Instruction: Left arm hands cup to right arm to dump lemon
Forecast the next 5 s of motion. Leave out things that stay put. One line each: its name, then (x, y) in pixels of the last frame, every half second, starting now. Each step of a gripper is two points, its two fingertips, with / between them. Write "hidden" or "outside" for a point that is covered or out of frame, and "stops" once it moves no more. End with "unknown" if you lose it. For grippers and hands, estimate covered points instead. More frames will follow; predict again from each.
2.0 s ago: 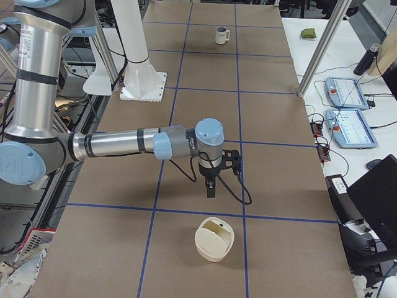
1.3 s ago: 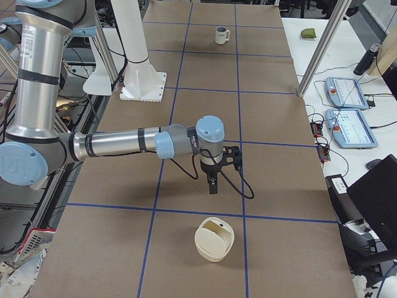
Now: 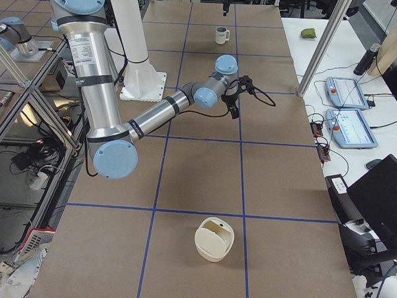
white mug: (221, 35) (221, 35) (221, 35) (221, 35) (225, 34) (232, 33) (237, 36) (242, 38) (239, 42) (235, 46) (232, 48)
robot's left gripper: (227, 15)/(225, 18) (225, 24)/(224, 28) (223, 28)/(222, 32) (222, 31)/(222, 31) (223, 28)/(223, 29) (233, 28)/(233, 28) (240, 28)/(240, 28) (241, 32)/(241, 32) (234, 41)/(234, 41) (230, 43)/(231, 43) (229, 44)/(229, 44)
robot's right gripper: (228, 104)/(234, 118) (226, 101)/(232, 114) (226, 101)/(232, 115) (226, 101)/(232, 114) (230, 93)/(239, 106) (236, 81)/(246, 92) (234, 66)/(247, 74) (230, 58)/(242, 63) (226, 52)/(237, 56) stops

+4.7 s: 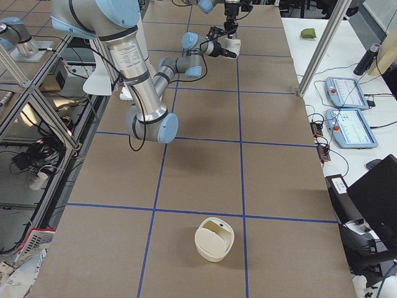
white mug: (233, 48) (231, 49) (230, 49) (229, 51) (227, 55) (228, 60) (241, 68) (253, 76) (252, 89) (247, 104) (237, 127)
robot's left gripper: (230, 43)/(230, 43) (228, 44)/(228, 44) (226, 44)/(226, 44) (226, 44)/(226, 44) (225, 44)/(227, 44) (226, 38)/(232, 39) (229, 37)/(232, 40) (232, 34)/(232, 38) (235, 23)/(231, 28) (234, 16)/(229, 21) (232, 14)/(228, 19)
robot's right gripper: (225, 53)/(236, 56) (225, 53)/(237, 56) (226, 53)/(237, 56) (225, 53)/(236, 56) (224, 55)/(234, 58) (223, 62)/(233, 65) (231, 72)/(239, 76) (247, 77)/(255, 86) (252, 88)/(260, 99) (245, 101)/(252, 114) (232, 121)/(237, 136)

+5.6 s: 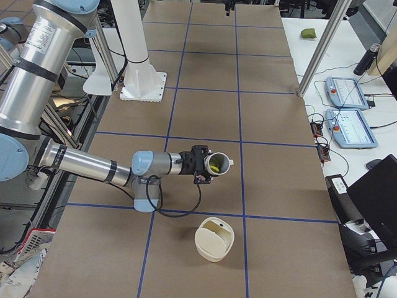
white mug: (218, 163) (217, 174) (217, 184) (217, 189) (217, 190) (216, 192) (217, 189) (219, 185) (223, 172) (229, 161) (238, 148)
lemon slice: (214, 168) hidden hidden hidden hidden (210, 223) (211, 227) (213, 232) stops
lemon slice: (214, 165) hidden hidden hidden hidden (210, 206) hidden hidden hidden hidden hidden
robot's right gripper: (217, 155)/(218, 174) (214, 170)/(211, 189) (221, 176)/(215, 192) (225, 179)/(219, 190) (225, 183)/(220, 189) (223, 186)/(220, 186) (223, 189)/(220, 186) (225, 183)/(223, 183) (227, 159)/(226, 171) (228, 147)/(230, 164) (232, 139)/(235, 157)

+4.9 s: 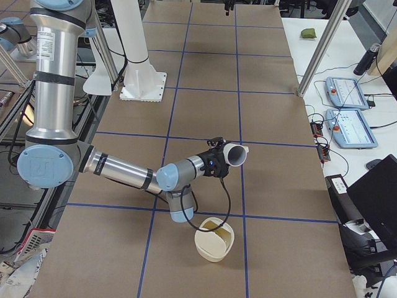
white mug: (234, 154) (250, 131) (260, 111) (258, 101) (256, 91) (253, 81) (251, 73) (248, 66) (244, 65) stops
robot's left gripper: (232, 12)/(227, 17) (231, 12)/(227, 17) (231, 13)/(227, 17) (232, 13)/(230, 17) (235, 19)/(237, 22) (233, 26)/(237, 28) (235, 32)/(241, 35) (237, 43)/(245, 46) (240, 49)/(248, 52) (238, 52)/(245, 55) (239, 56)/(241, 57)
robot's right gripper: (230, 143)/(233, 161) (243, 124)/(247, 142) (253, 105)/(258, 120) (248, 98)/(256, 110) (248, 91)/(258, 98) (250, 81)/(259, 87) (248, 72)/(256, 77) (245, 69)/(252, 72) (241, 68)/(248, 70) stops

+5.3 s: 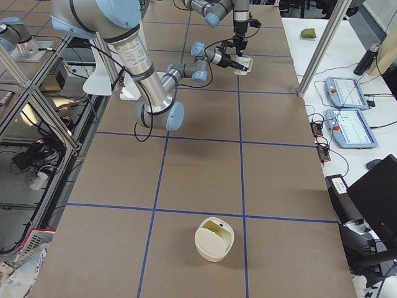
white mug: (243, 65) (243, 65) (243, 65) (242, 65) (241, 65) (241, 64) (241, 64) (243, 61) (242, 53) (234, 43) (229, 39)
robot's left gripper: (238, 57)/(240, 58) (237, 57)/(239, 59) (238, 58)/(238, 59) (238, 58)/(238, 59) (238, 58)/(238, 58) (238, 58)/(238, 58) (238, 58)/(238, 58) (243, 54)/(243, 54) (245, 46)/(245, 46) (236, 36)/(236, 36) (228, 28)/(227, 29)
robot's right gripper: (240, 67)/(247, 70) (240, 67)/(247, 69) (240, 67)/(247, 70) (239, 67)/(246, 70) (235, 67)/(242, 70) (229, 65)/(236, 68) (227, 61)/(234, 65) (229, 58)/(238, 63) (239, 66)/(247, 74) (239, 81)/(245, 92) (244, 94)/(250, 106)

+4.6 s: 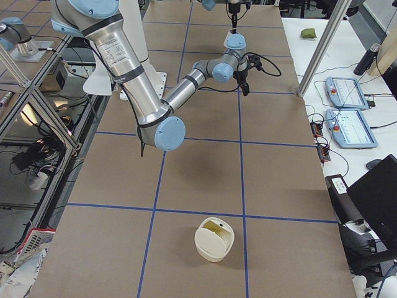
white mug: (233, 42) (229, 38) (225, 35) stops
robot's left gripper: (234, 34)/(234, 34) (227, 28)/(227, 28) (227, 29)/(227, 29) (227, 30)/(226, 31) (230, 18)/(226, 23) (229, 3)/(225, 8) outside/(220, 4) outside/(220, 1) outside stops
robot's right gripper: (239, 84)/(245, 95) (245, 96)/(251, 108) (247, 107)/(254, 119) (250, 113)/(257, 127) (250, 125)/(255, 140) (240, 150)/(246, 167) (226, 172)/(231, 192) (213, 184)/(215, 205) (209, 190)/(210, 211) stops

